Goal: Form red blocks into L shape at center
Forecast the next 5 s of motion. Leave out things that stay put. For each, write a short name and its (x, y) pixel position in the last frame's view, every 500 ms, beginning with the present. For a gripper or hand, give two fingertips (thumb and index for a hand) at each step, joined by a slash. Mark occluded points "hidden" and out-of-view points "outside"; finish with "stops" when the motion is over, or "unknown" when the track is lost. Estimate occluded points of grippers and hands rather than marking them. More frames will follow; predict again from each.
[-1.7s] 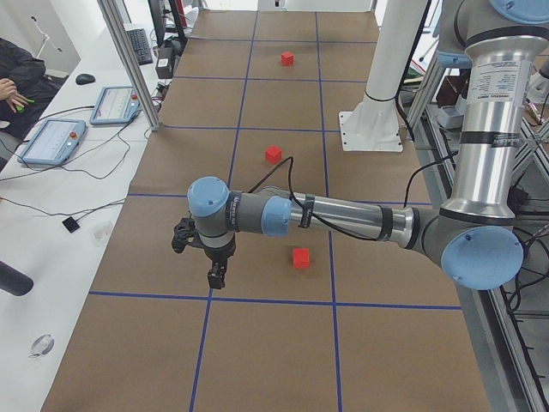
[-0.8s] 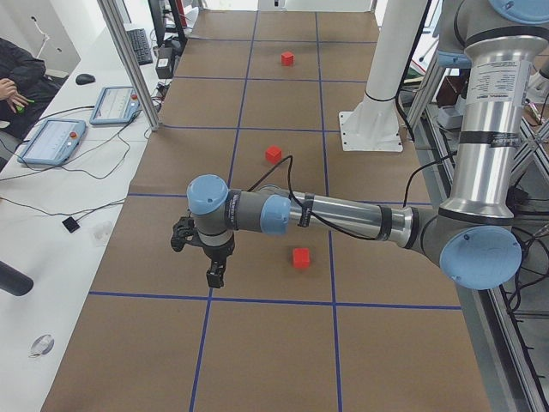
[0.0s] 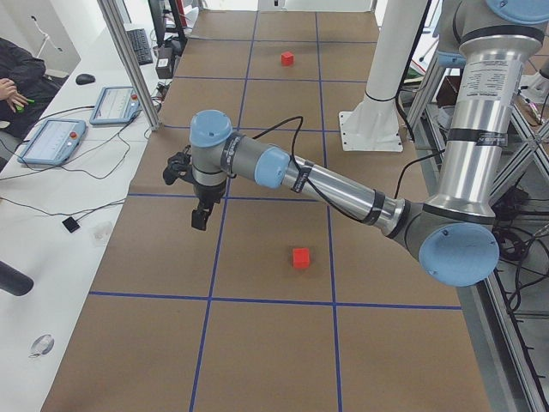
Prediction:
robot's left gripper: (203, 224)/(216, 200) (229, 176)/(234, 155) (251, 153)/(247, 135) (264, 142)/(254, 129) (267, 150)/(254, 138) (271, 154)/(258, 143) (273, 157)/(261, 146) (277, 160)/(264, 149) (278, 160)/(265, 150) (278, 159)/(267, 150) (278, 151)/(271, 145)

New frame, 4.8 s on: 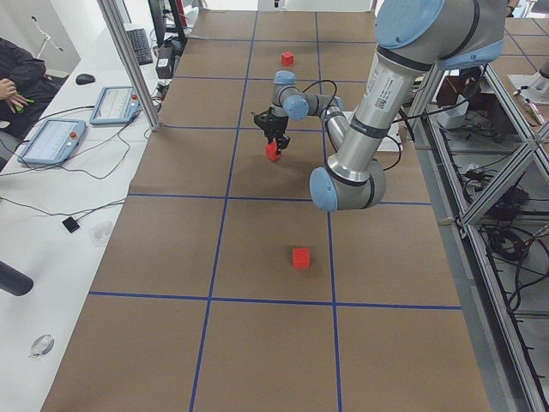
red cube block: (274, 151) (270, 140) (265, 129) (258, 121) (256, 122) stops
robot's left gripper: (277, 154)/(270, 148) (275, 146)/(269, 140) (267, 133)/(264, 125) (258, 124)/(258, 116) (255, 123)/(255, 115) (252, 125)/(253, 118) (253, 126)/(254, 118) (254, 126)/(255, 119) (254, 127)/(255, 119) (254, 128)/(255, 116) (251, 124)/(253, 112)

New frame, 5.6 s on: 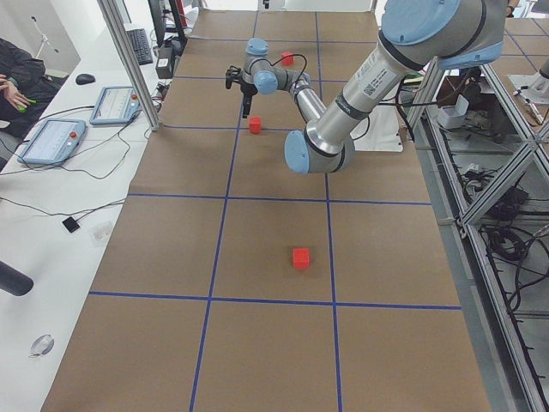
red cube block: (287, 58) (287, 58) (287, 58) (287, 58) (287, 58) (287, 58) (287, 58) (285, 58) (279, 57) (273, 57) (272, 75)
hand on the left: (5, 76)/(8, 82) (5, 76)/(8, 83) (5, 77)/(7, 84) (4, 78)/(7, 84) (5, 78)/(7, 84) (5, 78)/(8, 85) (6, 79)/(8, 85) (8, 81)/(11, 87) (13, 87)/(18, 95) (18, 93)/(26, 102) (14, 89)/(21, 97)
robot's left gripper: (243, 118)/(244, 104) (238, 131)/(239, 116) (238, 136)/(238, 120) (234, 151)/(236, 135) (231, 159)/(235, 143) (231, 160)/(235, 143) (231, 160)/(235, 143) (232, 159)/(235, 143) (232, 159)/(235, 142) (232, 163)/(236, 147) (230, 184)/(235, 167)
robot's right gripper: (269, 11)/(266, 7) (276, 30)/(270, 26) (281, 44)/(275, 38) (285, 51)/(278, 45) (288, 55)/(281, 49) (291, 59)/(283, 52) (293, 62)/(285, 55) (293, 62)/(287, 57) (290, 60)/(286, 56) (279, 60)/(275, 56) (276, 82)/(273, 78)

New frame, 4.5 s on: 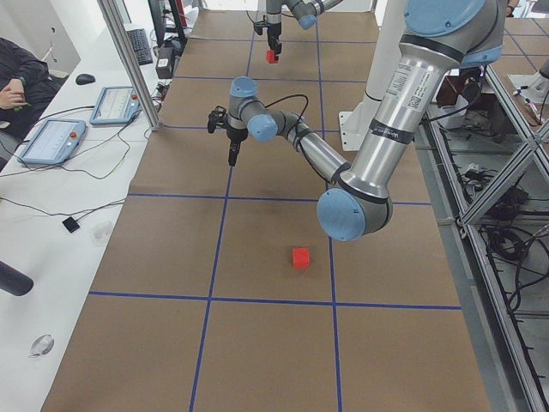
red cube block: (272, 57) (272, 77) (273, 98) (273, 118) (270, 122) (268, 121) (265, 121) (264, 121) (263, 121) stops
hand on the left: (19, 94)/(27, 103) (14, 88)/(20, 97) (9, 82)/(13, 90) (4, 77)/(7, 84) (5, 77)/(7, 84) (7, 76)/(9, 84) (9, 77)/(12, 85) (17, 92)/(26, 100) (16, 93)/(22, 98) (19, 91)/(24, 97) (16, 80)/(21, 87)
hand on the right: (23, 93)/(19, 99) (25, 95)/(21, 101) (27, 98)/(23, 103) (28, 100)/(25, 106) (27, 100)/(24, 106) (28, 100)/(24, 105) (27, 99)/(24, 104) (19, 93)/(17, 99) (21, 89)/(16, 95) (14, 79)/(8, 86) (12, 68)/(7, 75)
robot's left gripper: (232, 165)/(236, 148) (230, 186)/(235, 169) (217, 209)/(224, 189) (217, 224)/(224, 203) (218, 227)/(225, 205) stops
robot's right gripper: (277, 61)/(274, 57) (277, 85)/(274, 81) (281, 110)/(279, 104) (275, 126)/(275, 120) (273, 128)/(273, 121) (268, 127)/(269, 120) (267, 128)/(267, 121) (266, 128)/(267, 121) (265, 128)/(266, 121) (265, 128)/(266, 116) (258, 123)/(260, 111)

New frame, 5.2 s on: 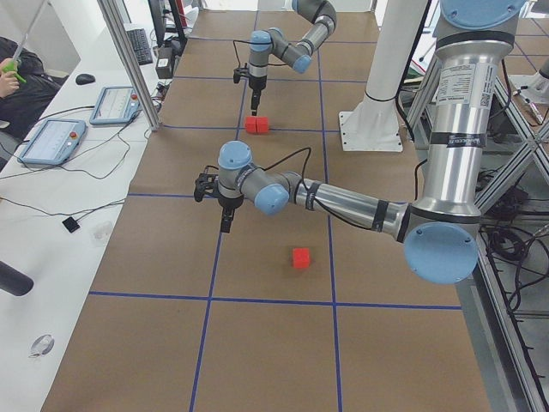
red cube block: (301, 258) (301, 258) (301, 258) (301, 258) (301, 258) (301, 258) (301, 257) (299, 254) (281, 219) (263, 184) (250, 158)
hand on the right: (13, 64)/(8, 70) (29, 76)/(25, 82) (46, 88)/(42, 94) (49, 89)/(46, 96) stops
robot's left gripper: (226, 231)/(231, 208) (253, 251)/(253, 226) (270, 260)/(268, 236) (284, 266)/(282, 243) (293, 267)/(290, 244) (300, 269)/(298, 246) (301, 269)/(299, 248) (299, 260)/(298, 247) (290, 222)/(288, 211) (268, 178)/(261, 169) (250, 157)/(241, 152)
robot's right gripper: (254, 115)/(257, 105) (253, 94)/(255, 85) (254, 86)/(254, 76) (255, 86)/(255, 76) (255, 86)/(255, 76) (255, 86)/(255, 76) (255, 86)/(255, 76) (255, 85)/(255, 76) (256, 84)/(256, 75) (255, 82)/(255, 73) (252, 75)/(251, 65)

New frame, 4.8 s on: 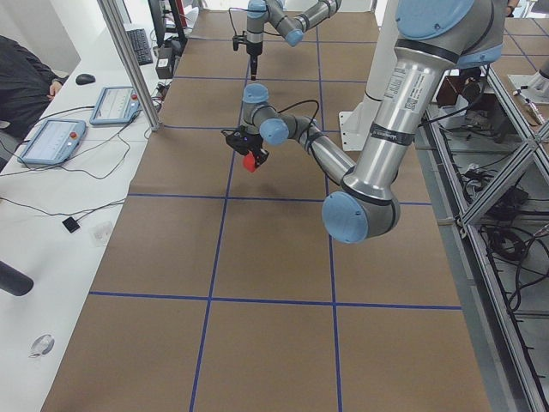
red cube block: (251, 162) (248, 151) (245, 140) (242, 132) (242, 130) (243, 130) (245, 131) stops
hand on the right: (51, 89)/(49, 96) (51, 89)/(49, 96) (51, 89)/(49, 96) (45, 80)/(42, 82) (28, 55)/(25, 47) (21, 43)/(18, 36) (13, 30)/(11, 26) (9, 29)/(7, 23) (6, 30)/(4, 22) stops
robot's left gripper: (255, 165)/(246, 158) (246, 144)/(236, 141) (246, 139)/(235, 137) (249, 133)/(238, 131) (246, 133)/(236, 131) (250, 133)/(239, 131) (252, 134)/(241, 132) stops
robot's right gripper: (253, 79)/(253, 69) (252, 70)/(251, 60) stops

